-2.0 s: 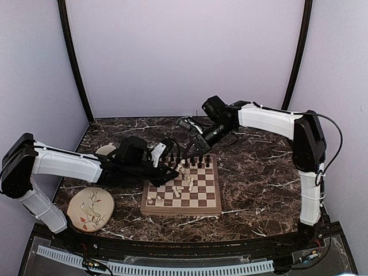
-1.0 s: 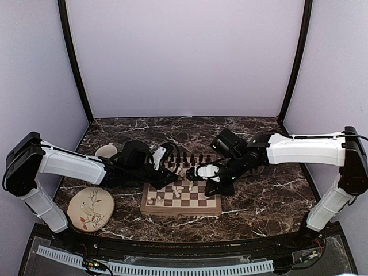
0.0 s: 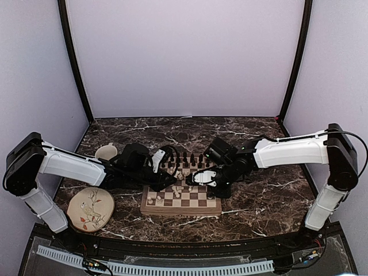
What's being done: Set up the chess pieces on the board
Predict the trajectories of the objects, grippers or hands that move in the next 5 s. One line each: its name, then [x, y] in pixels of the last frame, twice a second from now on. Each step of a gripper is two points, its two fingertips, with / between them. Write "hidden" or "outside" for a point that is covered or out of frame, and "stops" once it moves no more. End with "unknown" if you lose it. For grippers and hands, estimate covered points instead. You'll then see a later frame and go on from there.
white knight: [179, 174] [179, 174] [179, 174] [179, 174] [182, 166] [183, 154] [184, 151] [185, 149] [186, 149] [186, 151] [189, 156]
white bishop: [177, 174] [177, 174] [177, 174] [177, 174] [179, 166] [180, 155] [181, 152] [182, 150] [181, 149] [182, 151] [180, 154]
robot's left gripper: [174, 179]/[176, 181] [174, 179]/[176, 180] [174, 179]/[176, 180] [174, 179]/[176, 180] [177, 171]/[179, 172] [178, 159]/[179, 160] [181, 158]/[182, 159] [182, 156]/[183, 157] [181, 155]/[182, 156] [181, 157]/[183, 158] [178, 162]/[180, 163]
robot's right gripper: [208, 195]/[209, 193] [208, 194]/[208, 192] [208, 192]/[208, 189] [207, 193]/[207, 187] [202, 152]/[204, 147] [192, 157]/[192, 156] [189, 155]/[188, 155] [189, 155]/[188, 156] [190, 155]/[189, 156] [191, 154]/[190, 154] [193, 156]/[193, 156]

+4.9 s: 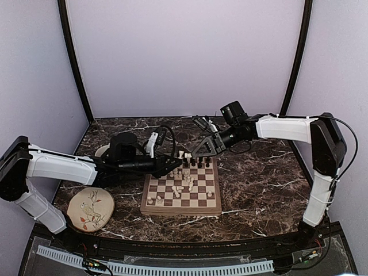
white knight: [188, 155] [196, 160] [196, 179] [197, 198] [200, 202] [202, 202] hidden hidden hidden [203, 201] [203, 201]
white bishop: [181, 155] [173, 147] [166, 143] [159, 139] [159, 139] [159, 139] [159, 139] [159, 139] [159, 139] [162, 144] [178, 156]
robot's left gripper: [179, 161]/[181, 162] [172, 153]/[173, 153] [162, 148]/[163, 148] [157, 144]/[159, 145] [157, 144]/[159, 145] [157, 144]/[159, 145] [157, 144]/[159, 145] [157, 144]/[159, 145] [157, 144]/[159, 145] [159, 148]/[161, 148] [173, 161]/[175, 161]
robot's right gripper: [193, 155]/[192, 156] [199, 161]/[200, 160] [196, 185]/[196, 183] [200, 197]/[199, 195] [203, 201]/[202, 199] [205, 202]/[204, 199] [207, 204]/[205, 198] [206, 204]/[204, 199] [205, 203]/[203, 197] [199, 195]/[197, 185] [206, 164]/[205, 152]

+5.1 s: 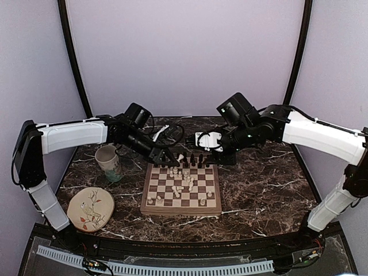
white bishop: [180, 158] [183, 170] [185, 166] [186, 161] [186, 161] [185, 162] [185, 162] [184, 160] [184, 157] [184, 156] [185, 153]
robot's left gripper: [176, 164]/[177, 164] [181, 175]/[182, 175] [181, 171]/[182, 173] [183, 166]/[184, 167] [184, 167]/[185, 168] [184, 168]/[185, 169] [180, 167]/[184, 172] [175, 164]/[183, 178] [177, 157]/[185, 166] [180, 158]/[185, 163] [180, 157]/[183, 160]
robot's right gripper: [204, 163]/[204, 151] [193, 167]/[192, 154] [198, 156]/[199, 149] [191, 160]/[192, 157] [188, 159]/[188, 158] [187, 160]/[187, 159] [186, 159]/[186, 159] [188, 158]/[188, 159] [187, 152]/[187, 153] stops

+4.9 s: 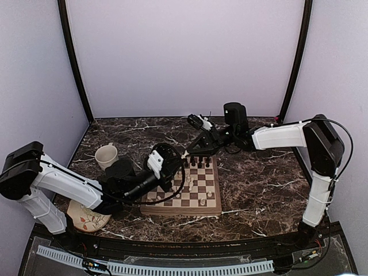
white bishop: [185, 155] [187, 143] hidden [171, 198] [172, 201] [170, 201] stops
robot's left gripper: [181, 157]/[183, 159] [182, 142]/[184, 145] [172, 181]/[174, 183] [167, 197]/[169, 199] [168, 198]/[170, 201] [166, 199]/[168, 202] [165, 199]/[169, 203] [167, 198]/[169, 201] [167, 195]/[171, 200] [166, 168]/[178, 186] [161, 138]/[182, 154]
robot's right gripper: [188, 151]/[187, 154] [211, 136]/[213, 135] [224, 154]/[228, 145] [225, 158]/[228, 148] [225, 160]/[228, 150] [225, 161]/[229, 151] [226, 162]/[229, 152] [225, 163]/[228, 154] [224, 165]/[226, 155] [223, 157]/[227, 140] [233, 126]/[243, 106]

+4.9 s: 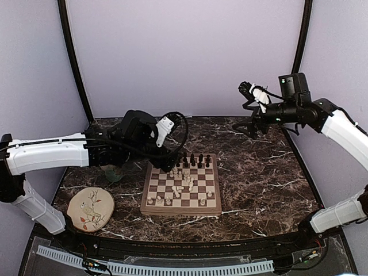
tall white chess piece: [188, 179] [188, 179] [188, 179] [188, 179] [188, 179] [188, 179] [187, 178] [187, 176] [186, 172] [185, 160] [188, 146]
robot's left gripper: [161, 138]/[182, 155] [160, 128]/[183, 138] [161, 156]/[168, 162] [167, 174]/[171, 181] [176, 169]/[180, 174] [185, 166]/[189, 170] [184, 171]/[187, 174] [184, 171]/[186, 173] [182, 168]/[183, 169] [181, 160]/[182, 161] [179, 146]/[180, 147]
robot's right gripper: [232, 127]/[243, 107] [225, 130]/[236, 112] [203, 161]/[204, 153] [205, 170]/[206, 165] [214, 168]/[215, 163] [214, 169]/[215, 164] [215, 171]/[216, 166] [215, 172]/[216, 167] [215, 171]/[216, 167] [216, 169]/[217, 164] [208, 138]/[208, 141]

